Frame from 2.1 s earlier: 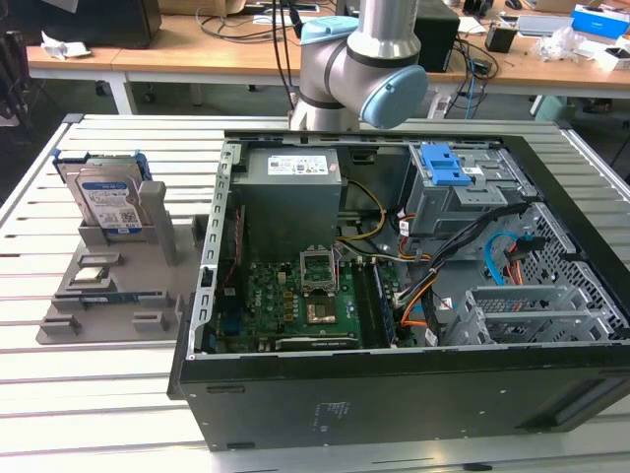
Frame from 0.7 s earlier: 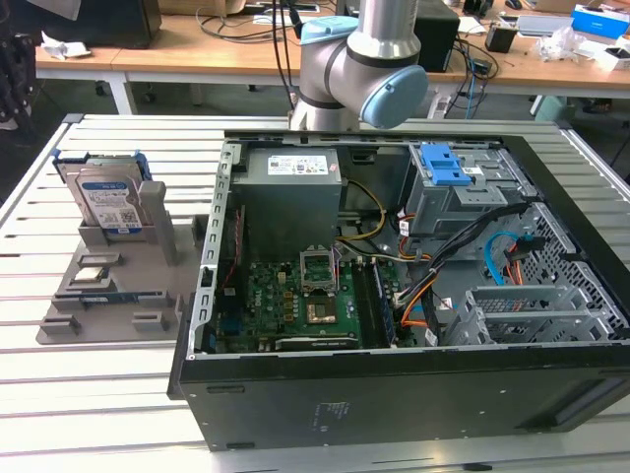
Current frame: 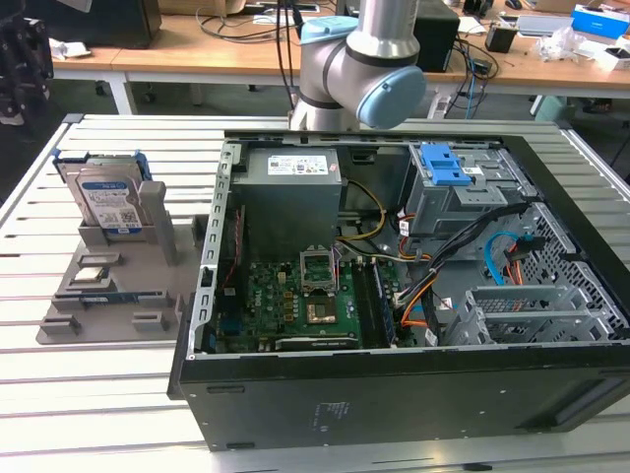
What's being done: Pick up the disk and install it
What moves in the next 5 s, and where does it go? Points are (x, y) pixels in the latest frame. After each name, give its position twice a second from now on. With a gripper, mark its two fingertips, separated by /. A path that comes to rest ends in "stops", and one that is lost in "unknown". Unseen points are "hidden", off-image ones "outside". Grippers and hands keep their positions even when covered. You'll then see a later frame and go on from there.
black two-finger gripper: (31, 139)/(45, 122) (39, 141)/(52, 124) (48, 147)/(61, 130) (58, 156)/(71, 138) (67, 162)/(78, 145) (74, 169)/(85, 152) (80, 176)/(90, 160) (85, 182)/(94, 167) (87, 187)/(96, 171) stops

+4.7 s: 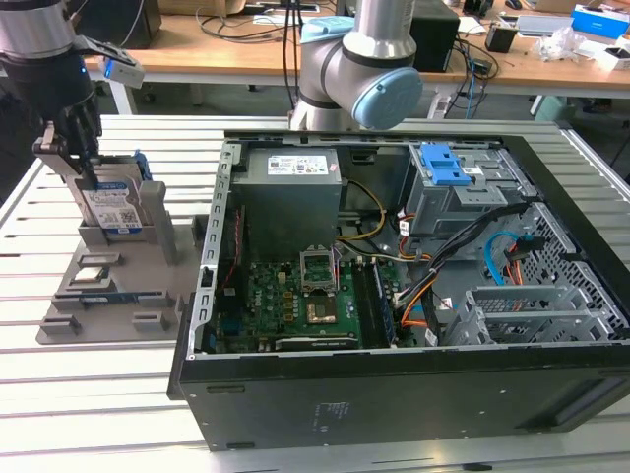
hard disk in blue caddy: (110, 197) (110, 197) (110, 197) (110, 197) (110, 194) (109, 191) (109, 188) (107, 184) (105, 178) (103, 172) (101, 168)
black two-finger gripper: (88, 189)/(96, 173) (88, 191)/(96, 176) (89, 192)/(95, 179) (89, 192)/(93, 182) (87, 189)/(92, 179) (86, 186)/(91, 176) (85, 182)/(90, 172) (83, 178)/(88, 168) (80, 171)/(85, 161) (77, 166)/(82, 156) (75, 161)/(80, 151)

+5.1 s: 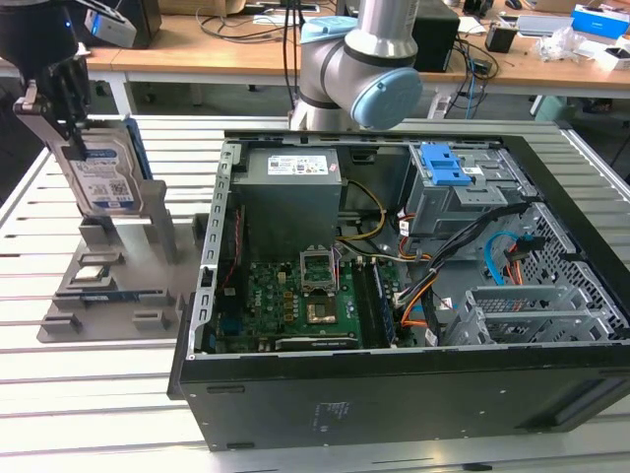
hard disk in blue caddy: (100, 167) (99, 163) (96, 158) (93, 148) (88, 134) (80, 113) (73, 93) (65, 72) (59, 55) (56, 49) (54, 42)
black two-finger gripper: (75, 160)/(80, 150) (73, 155)/(78, 145) (70, 150)/(75, 140) (66, 139)/(71, 129) (61, 124)/(66, 115) (52, 103)/(57, 94) (43, 81)/(49, 72) (34, 60)/(41, 51) (27, 41)/(34, 33) (24, 34)/(31, 26) (21, 27)/(28, 19)

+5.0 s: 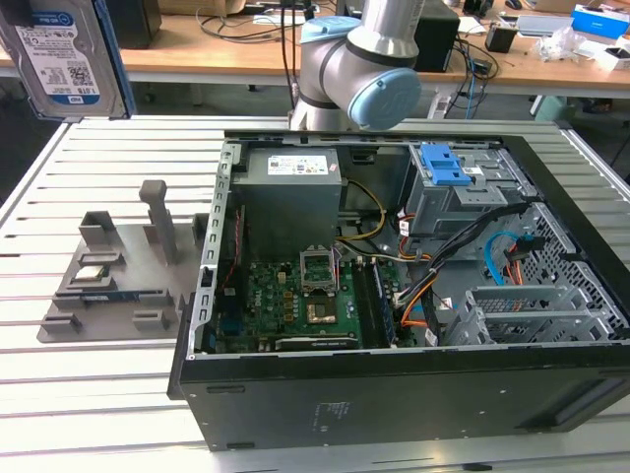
hard disk in blue caddy: (54, 42) (67, 42) (85, 43) (110, 43) (137, 44) (166, 45) (193, 46) (217, 47) (238, 47) (260, 48) (281, 48)
black two-finger gripper: (21, 27)/(28, 19) (35, 27)/(42, 19) (55, 27)/(61, 19) (80, 28)/(86, 20) (108, 29)/(113, 21) (140, 30)/(144, 22) (169, 30)/(172, 22) (194, 31)/(196, 23) (216, 31)/(218, 23) (238, 32)/(240, 24) (261, 33)/(262, 25)

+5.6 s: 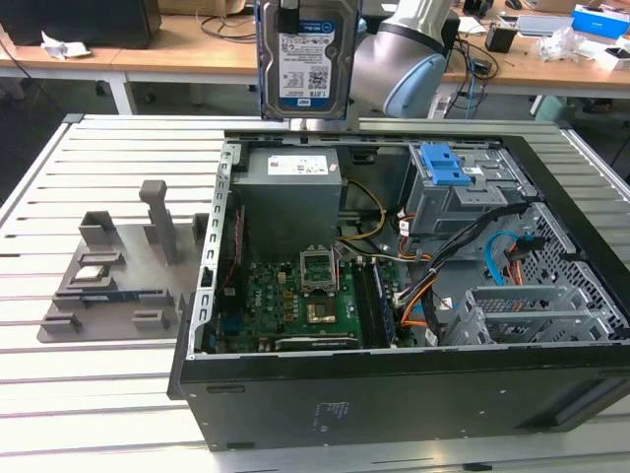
hard disk in blue caddy: (307, 49) (327, 50) (347, 51) (365, 51) (374, 52) (383, 53) (392, 53) (401, 54) (403, 58) (405, 62) (406, 64)
black two-finger gripper: (288, 33)/(288, 26) (310, 34)/(310, 26) (332, 35)/(331, 27) (351, 36)/(350, 28) (360, 37)/(359, 29) (369, 38)/(368, 30) (378, 38)/(376, 31) (387, 39)/(385, 32) (389, 43)/(387, 35) (391, 46)/(389, 38) (392, 48)/(390, 41)

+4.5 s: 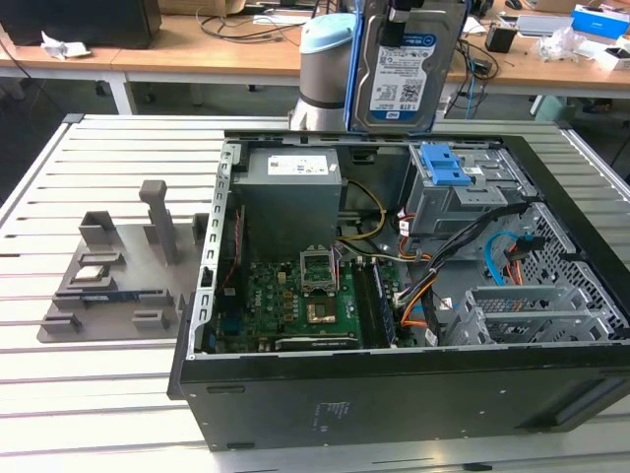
hard disk in blue caddy: (405, 62) (406, 64) (407, 67) (408, 70) (410, 74) (412, 78) (413, 81) (415, 84) (416, 86) (418, 89) (419, 92)
black two-finger gripper: (391, 46)/(389, 38) (392, 48)/(390, 41) (393, 52)/(391, 44) (394, 55)/(392, 47) (395, 59)/(393, 51) (397, 63)/(395, 55) (398, 66)/(396, 58) (400, 69)/(398, 61) (401, 72)/(399, 64) (403, 75)/(401, 66) (404, 78)/(402, 69)

